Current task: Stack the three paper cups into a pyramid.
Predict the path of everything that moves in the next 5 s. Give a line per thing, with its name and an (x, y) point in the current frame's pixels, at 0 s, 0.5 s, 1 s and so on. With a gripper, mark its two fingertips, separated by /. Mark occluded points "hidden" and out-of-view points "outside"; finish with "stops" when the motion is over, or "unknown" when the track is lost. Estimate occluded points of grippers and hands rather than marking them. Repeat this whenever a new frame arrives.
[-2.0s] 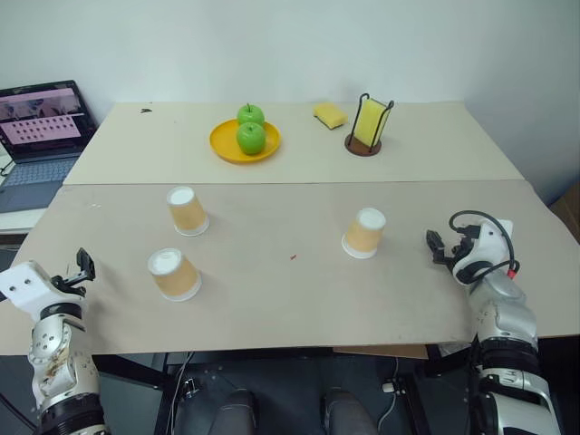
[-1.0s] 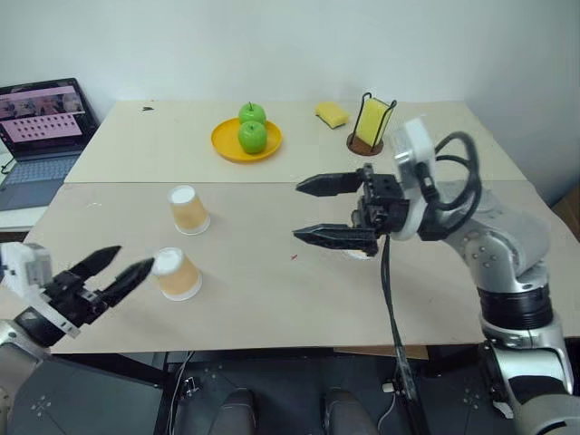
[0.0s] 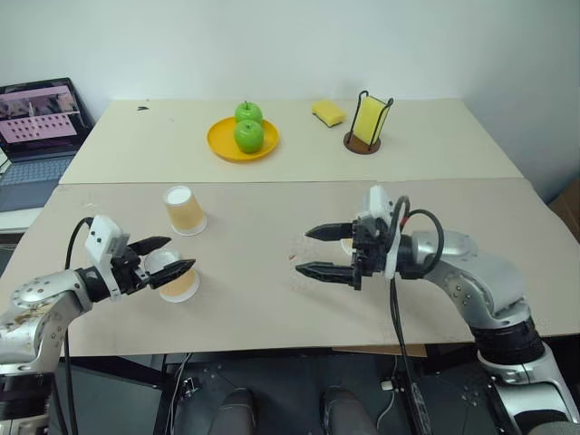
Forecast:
tan paper cup: (173, 275) (172, 273) (187, 251) (271, 225) (288, 236) (294, 240) stops
tan paper cup: (185, 210) (185, 210) (188, 209) (189, 208) (186, 208) (188, 207) (194, 207) stops
left gripper: (196, 260)/(171, 238) (195, 258)/(178, 242) (210, 238)/(194, 220) (296, 219)/(290, 199) (314, 237)/(310, 216) (294, 232)/(280, 214) (256, 214)/(224, 211) (221, 207)/(181, 208) (202, 209)/(165, 206) (208, 194)/(176, 187) (210, 187)/(185, 181)
right gripper: (295, 267)/(304, 234) (296, 268)/(308, 235) (294, 263)/(306, 230) (296, 255)/(314, 225) (301, 252)/(322, 222) (308, 251)/(330, 221) (319, 249)/(339, 221) (334, 245)/(354, 218) (343, 241)/(364, 214) stops

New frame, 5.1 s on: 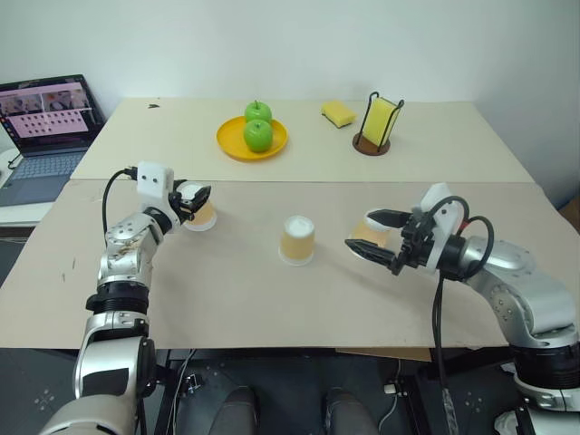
tan paper cup: (197, 206) (238, 221) (262, 245) (262, 238) (259, 236) (258, 236) (255, 237) stops
tan paper cup: (371, 234) (371, 234) (371, 234) (371, 234) (371, 234) (370, 233) (366, 232) (363, 231) (365, 232) (363, 233) (337, 217)
left gripper: (210, 186)/(187, 180) (255, 206)/(240, 192) (281, 238)/(274, 219) (281, 237)/(272, 212) (279, 244)/(264, 210) (270, 230)/(263, 201) (253, 217)/(244, 187) (237, 229)/(227, 198) (235, 258)/(223, 224) (238, 278)/(227, 241) (238, 282)/(227, 245)
right gripper: (344, 240)/(366, 214) (345, 237)/(369, 212) (348, 231)/(374, 208) (352, 228)/(380, 206) (352, 227)/(380, 206) (352, 230)/(379, 206) (368, 240)/(393, 217) (378, 243)/(401, 223) (355, 230)/(378, 209) (350, 225)/(370, 207) (327, 207)/(343, 188)

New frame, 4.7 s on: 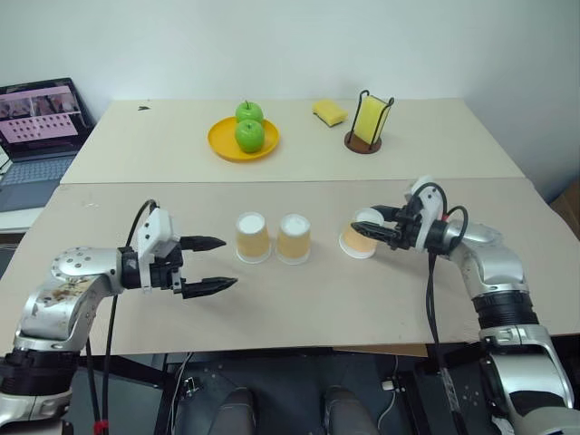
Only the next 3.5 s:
tan paper cup: (362, 233) (321, 206) (281, 198) (274, 201) stops
left gripper: (237, 280)/(227, 243) (239, 284)/(228, 246) (239, 286)/(229, 248) (239, 288)/(228, 251) (231, 284)/(218, 250) (197, 261)/(173, 245) (163, 238)/(128, 240) (131, 222)/(92, 236)
right gripper: (351, 224)/(369, 208) (310, 196)/(326, 174) (268, 188)/(278, 163) (259, 194)/(268, 168) (266, 204)/(278, 174) (321, 209)/(341, 189) (376, 214)/(404, 205) (411, 219)/(444, 218)

